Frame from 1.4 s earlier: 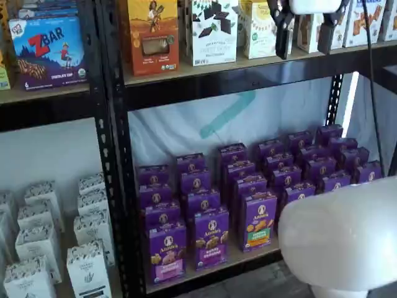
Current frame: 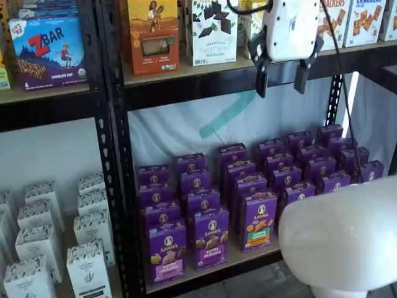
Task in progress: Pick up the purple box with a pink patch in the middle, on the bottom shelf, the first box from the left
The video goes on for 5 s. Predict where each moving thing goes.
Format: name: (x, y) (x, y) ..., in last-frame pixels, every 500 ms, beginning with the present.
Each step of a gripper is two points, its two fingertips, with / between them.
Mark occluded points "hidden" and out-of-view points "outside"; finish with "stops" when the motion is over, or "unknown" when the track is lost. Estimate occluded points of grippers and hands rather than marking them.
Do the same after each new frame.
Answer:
white gripper with black fingers: (262, 97)/(301, 93) (253, 122)/(290, 118) (244, 147)/(279, 142) (236, 171)/(269, 167) (226, 193)/(258, 189) (218, 212)/(248, 207) (205, 226)/(235, 221) (196, 237)/(225, 232) (189, 246)/(217, 241) (182, 242)/(212, 236) (180, 238)/(209, 232)

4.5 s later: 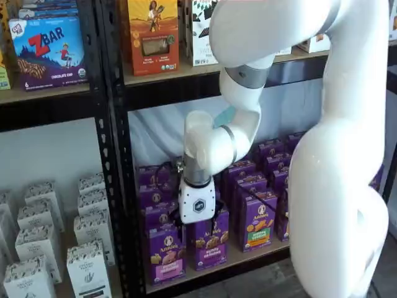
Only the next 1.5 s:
white gripper with black fingers: (182, 242)/(212, 236) (180, 238)/(209, 232) (176, 234)/(204, 228) (173, 229)/(199, 224)

